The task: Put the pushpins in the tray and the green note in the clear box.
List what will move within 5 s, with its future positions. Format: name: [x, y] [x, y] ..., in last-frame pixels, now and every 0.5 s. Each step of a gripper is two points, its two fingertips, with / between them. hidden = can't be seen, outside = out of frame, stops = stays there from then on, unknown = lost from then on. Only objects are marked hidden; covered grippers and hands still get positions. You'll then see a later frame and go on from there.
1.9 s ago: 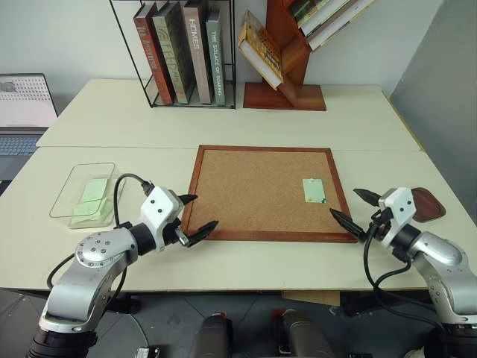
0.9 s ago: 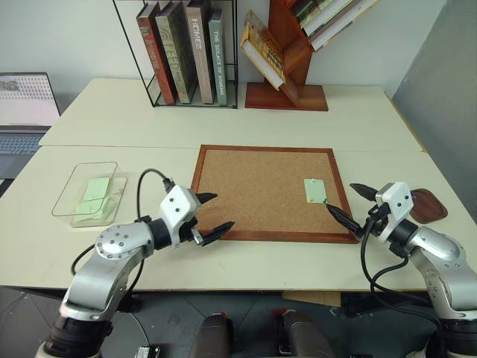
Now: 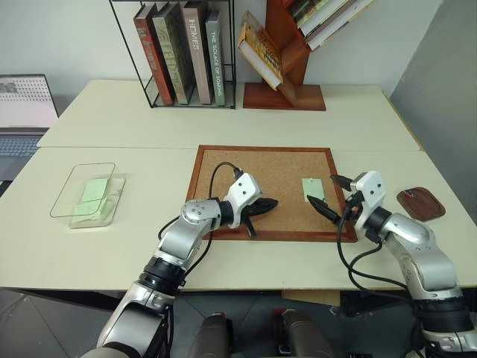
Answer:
white pushpin: [312, 180] [312, 180] [312, 180] hidden hidden hidden hidden hidden hidden [418, 205] [418, 205]
right gripper: [330, 176]/[306, 195] [326, 167]/[303, 181] [315, 174]/[303, 182] [310, 177]/[306, 179] [309, 168]/[307, 169] [358, 163]/[356, 165] [417, 196]/[414, 198] [419, 201]/[414, 204] [426, 179]/[397, 181] [347, 186]/[323, 200] [333, 193]/[316, 204]

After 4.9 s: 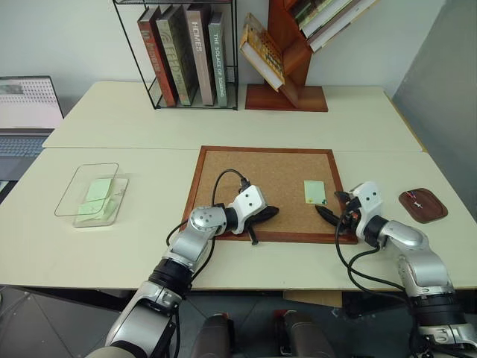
green pushpin: [323, 201] [322, 201] hidden hidden hidden hidden hidden hidden [426, 205] stops
yellow pushpin: [310, 200] [310, 200] [310, 200] [310, 200] [310, 200] [310, 200] [310, 200] [310, 200] [310, 200] [306, 192] [304, 184]
green paper note: [314, 191] [314, 191] [314, 191] [314, 192] [314, 192] [314, 192] [314, 192] [314, 192] [314, 192] [311, 188] [311, 178]
right gripper: [335, 192]/[315, 205] [324, 197]/[320, 201] [342, 188]/[338, 190] [359, 179]/[357, 180] [410, 193]/[407, 195] [427, 200]/[419, 205] [404, 180]/[388, 188] [356, 171]/[340, 180] [312, 194]/[303, 201] [306, 189]/[302, 192] [305, 181]/[302, 184]

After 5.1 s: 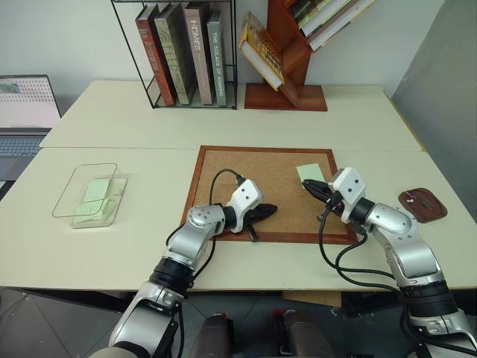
yellow pushpin: [304, 183] [301, 183] [297, 182] [293, 183] [289, 186] [287, 187] [290, 187] hidden hidden hidden hidden
green paper note: [311, 175] [309, 174] [304, 170] [300, 170] [295, 171] [291, 174] [288, 177] [276, 176] [277, 182] [279, 185] [231, 179]
left gripper: [277, 207]/[277, 208] [267, 183]/[278, 189] [288, 172]/[292, 175] [297, 168]/[297, 171] [299, 167]/[298, 170] [297, 172]/[296, 175] [294, 174]/[293, 177] [283, 174]/[282, 176] [284, 181]/[283, 183] [286, 184]/[285, 186] [238, 179]/[238, 181]
right gripper: [305, 180]/[302, 183] [302, 180]/[299, 183] [296, 179]/[295, 183] [293, 180]/[291, 184] [289, 183]/[287, 186] [286, 184]/[284, 187] [290, 184]/[288, 187] [385, 179]/[383, 181] [411, 190]/[408, 192] [416, 195]/[408, 198] [397, 180]/[379, 188]

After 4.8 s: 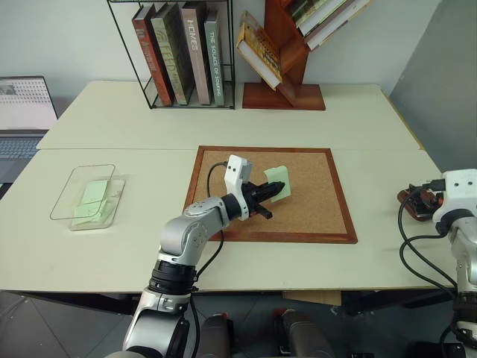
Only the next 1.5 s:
green paper note: [277, 183] [162, 174] [74, 171] [91, 195]
left gripper: [285, 183]/[284, 185] [168, 173]/[168, 175] [74, 168]/[78, 169] [70, 177]/[89, 174]
right gripper: [429, 186]/[409, 186] [350, 172]/[334, 191] [285, 162]/[273, 196] [277, 169]/[266, 203]

